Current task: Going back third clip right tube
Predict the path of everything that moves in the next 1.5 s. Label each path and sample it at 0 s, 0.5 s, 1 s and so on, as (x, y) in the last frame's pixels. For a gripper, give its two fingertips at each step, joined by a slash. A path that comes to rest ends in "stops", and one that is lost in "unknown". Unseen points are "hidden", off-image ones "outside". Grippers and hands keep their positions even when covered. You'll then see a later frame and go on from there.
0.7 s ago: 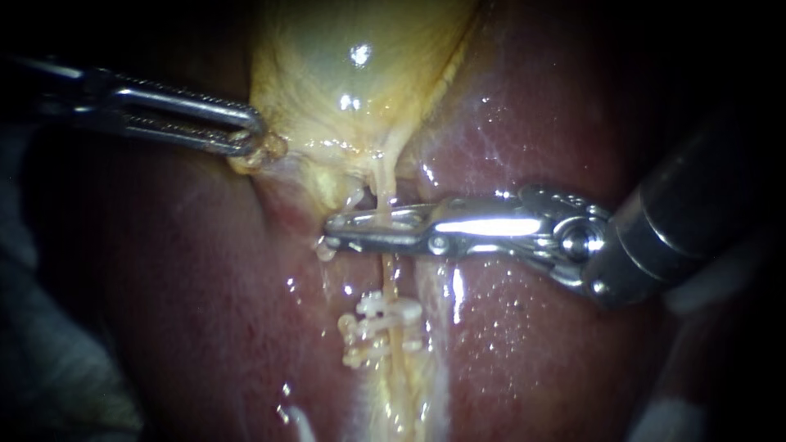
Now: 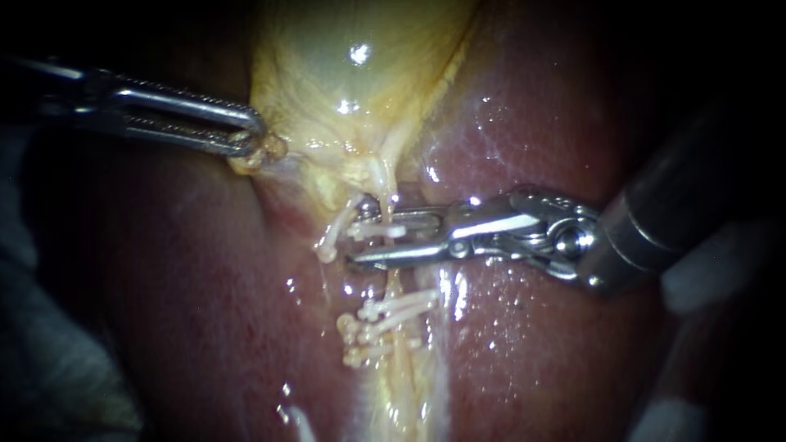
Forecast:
white surgical clip: (378, 231) (404, 233) (391, 228) (393, 230)
right gripper: (361, 209)/(348, 262) (397, 225)/(393, 281) (443, 206)/(440, 281) (476, 203)/(480, 286)

